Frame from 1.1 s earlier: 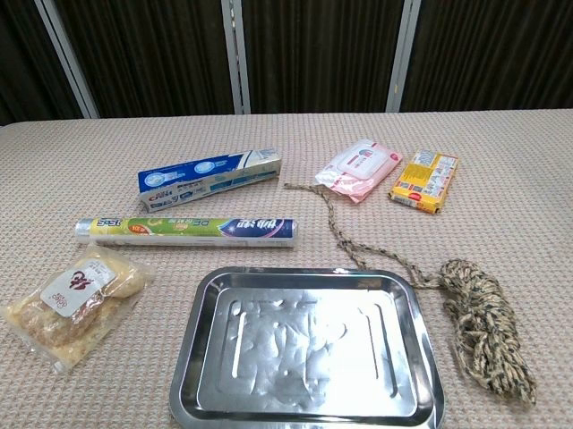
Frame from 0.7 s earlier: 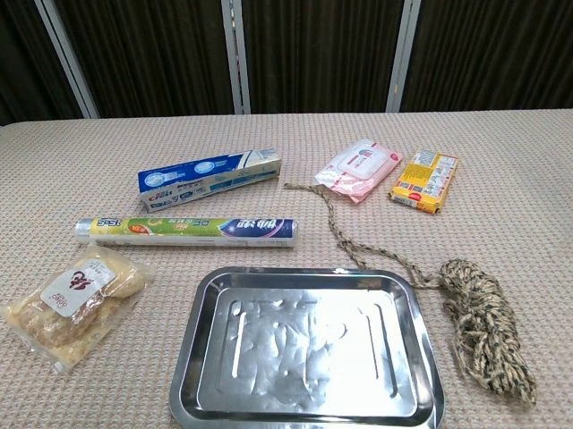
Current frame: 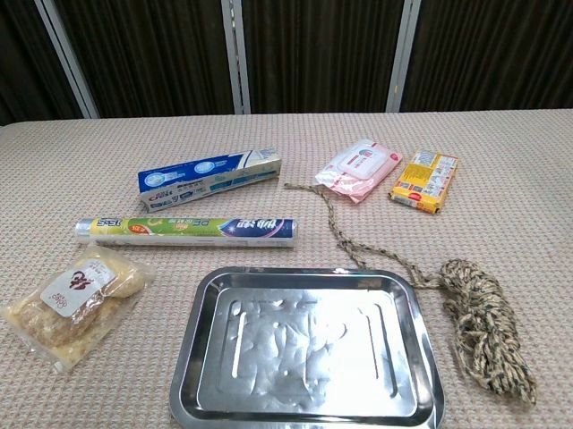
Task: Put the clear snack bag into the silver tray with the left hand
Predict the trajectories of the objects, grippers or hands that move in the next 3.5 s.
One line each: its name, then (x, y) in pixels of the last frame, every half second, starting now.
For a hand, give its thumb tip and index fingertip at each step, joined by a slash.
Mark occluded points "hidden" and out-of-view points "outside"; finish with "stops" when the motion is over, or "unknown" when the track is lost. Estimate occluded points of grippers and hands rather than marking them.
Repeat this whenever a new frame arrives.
clear snack bag with white label: (78, 304) (78, 304) (78, 304) (85, 301) (127, 281) (187, 262) (265, 359) (265, 359)
left robot hand with orange fingertips: outside (0, 326)/(38, 221) (19, 342)/(79, 237) (61, 340)/(121, 264) (117, 312)/(168, 253) (177, 284)/(227, 222) (228, 332)/(298, 191) (0, 246)/(48, 100)

